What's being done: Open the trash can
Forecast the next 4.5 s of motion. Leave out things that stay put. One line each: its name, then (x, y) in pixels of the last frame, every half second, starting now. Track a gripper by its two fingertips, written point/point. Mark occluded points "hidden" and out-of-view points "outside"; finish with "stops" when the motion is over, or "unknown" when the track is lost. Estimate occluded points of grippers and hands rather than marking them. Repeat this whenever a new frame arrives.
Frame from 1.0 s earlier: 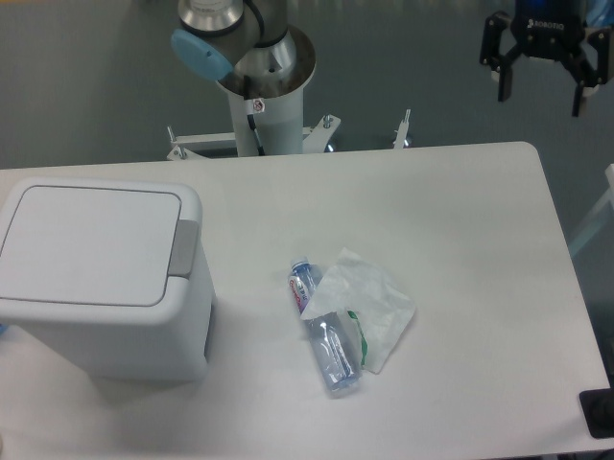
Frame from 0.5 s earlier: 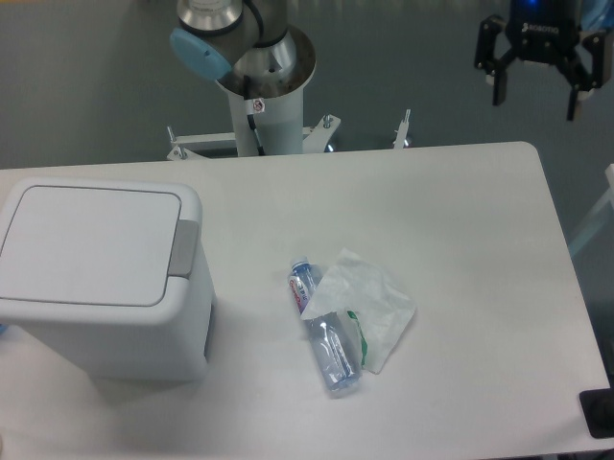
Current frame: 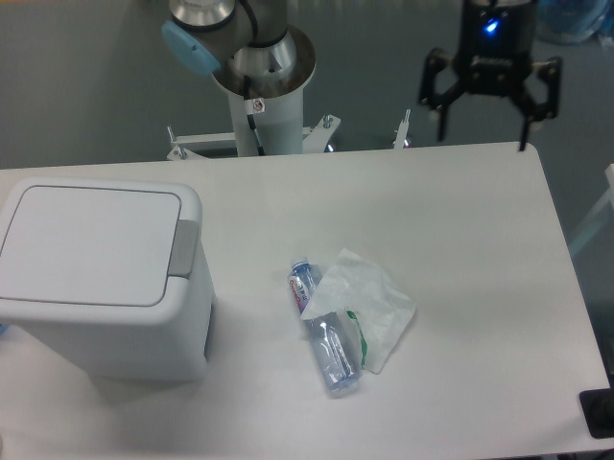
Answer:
white trash can lid: (90, 245) (90, 245) (90, 245) (90, 245) (90, 245) (90, 245) (90, 245) (68, 233) (35, 214) (10, 199)
gripper: (518, 148)/(442, 140) (443, 183)/(369, 179) (364, 221)/(291, 223) (296, 245)/(224, 240) (272, 255)/(201, 250) (261, 259)/(191, 252) (260, 261)/(190, 254) (261, 261)/(190, 254) (261, 262)/(191, 255) (267, 258)/(194, 250)

